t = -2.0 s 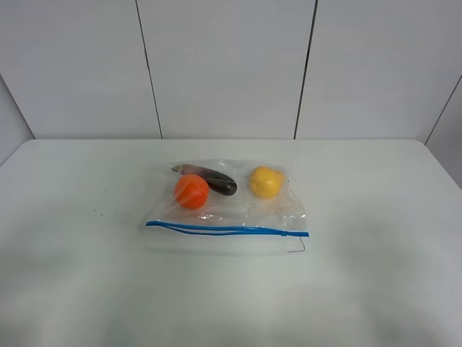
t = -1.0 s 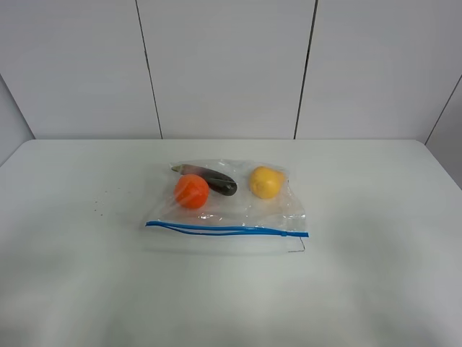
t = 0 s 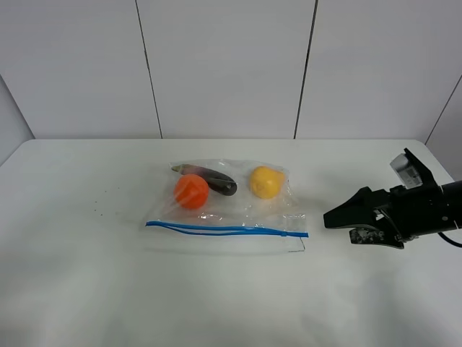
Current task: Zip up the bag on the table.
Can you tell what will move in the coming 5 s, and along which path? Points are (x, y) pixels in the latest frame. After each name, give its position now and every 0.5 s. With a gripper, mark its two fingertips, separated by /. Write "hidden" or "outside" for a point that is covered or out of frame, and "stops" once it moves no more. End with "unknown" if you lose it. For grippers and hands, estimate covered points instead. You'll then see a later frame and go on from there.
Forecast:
right gripper: (324, 220)/(350, 236) (313, 211)/(334, 229) (302, 202)/(319, 222) (291, 195)/(304, 217) (280, 197)/(293, 220) (277, 200)/(288, 221) (280, 206)/(286, 216) (282, 208)/(285, 215) (283, 210)/(285, 215) (283, 209)/(285, 215) (286, 196)/(288, 202)

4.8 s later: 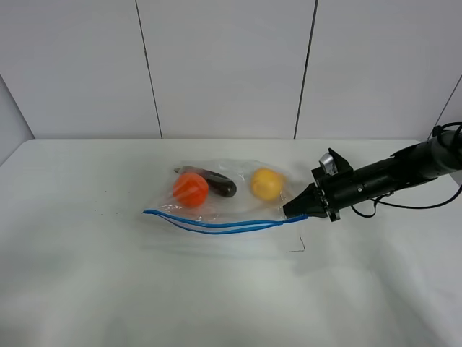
clear zip bag with blue zipper holding toy produce: (227, 197) (236, 188) stops
left gripper: outside outside outside outside (95, 167)/(96, 171) (160, 147)/(171, 182) (231, 165)/(242, 208) (268, 165)/(279, 207) (278, 166)/(287, 205) (282, 171)/(290, 205) (287, 175)/(292, 205)
right gripper: (284, 209)/(286, 214) (289, 183)/(291, 189) (291, 179)/(293, 185) stops

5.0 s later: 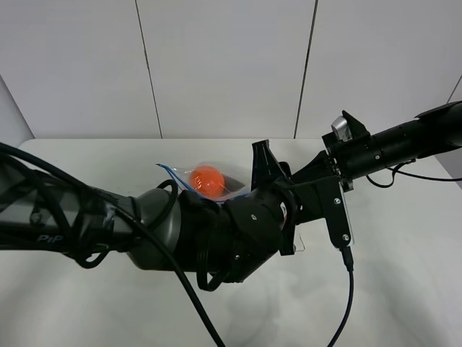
left gripper: (287, 175)/(292, 205) (286, 179)/(290, 203) (285, 184)/(288, 200) (285, 189)/(287, 197) (285, 191)/(286, 195) (284, 192)/(285, 194) (282, 192)/(282, 195) (274, 192)/(275, 195) (265, 192)/(265, 195) (233, 185)/(233, 188) (202, 177)/(202, 180)

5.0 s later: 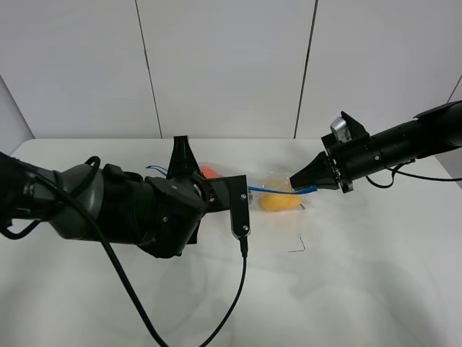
left gripper: (204, 177)/(204, 180) (183, 172)/(184, 174) (166, 168)/(167, 171) (161, 166)/(161, 169) (157, 164)/(159, 175) (150, 156)/(158, 184) (121, 155)/(128, 183) (87, 157)/(93, 179) (78, 164)/(84, 183) (82, 170)/(87, 186) (77, 171)/(78, 184)

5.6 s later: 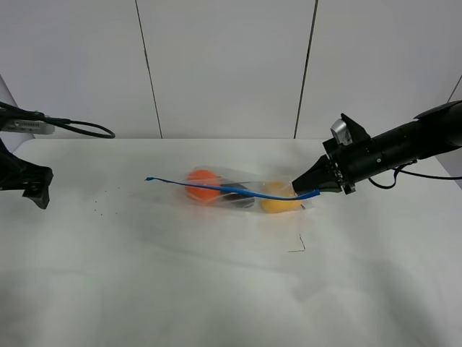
left gripper: (51, 172)/(49, 182) (36, 168)/(35, 178) outside outside outside outside outside outside outside outside outside
right gripper: (292, 184)/(295, 189) (292, 184)/(295, 189) (293, 184)/(295, 190) (293, 184)/(295, 190) (293, 184)/(295, 190) (293, 184)/(295, 190) (293, 184)/(295, 190) (293, 184)/(295, 190) (293, 184)/(295, 190) (292, 184)/(297, 192) (288, 182)/(303, 198)

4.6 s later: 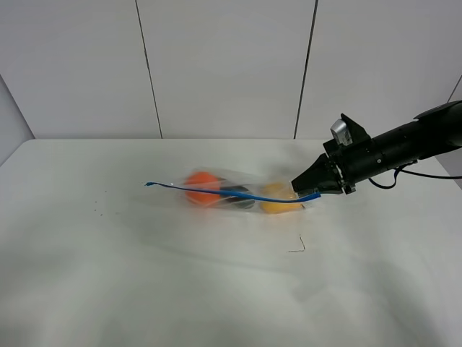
clear zip bag with blue zipper holding toy produce: (237, 192) (240, 196) (241, 201) (241, 217) (240, 231) stops
right gripper: (292, 184)/(297, 193) (287, 181)/(306, 200) (302, 181)/(328, 194) (344, 190)/(384, 194) (382, 198)/(435, 195) (377, 193)/(426, 195) (381, 187)/(431, 188) (399, 196)/(435, 199) (426, 223)/(432, 233) (432, 254)/(435, 265) (436, 285)/(439, 298)

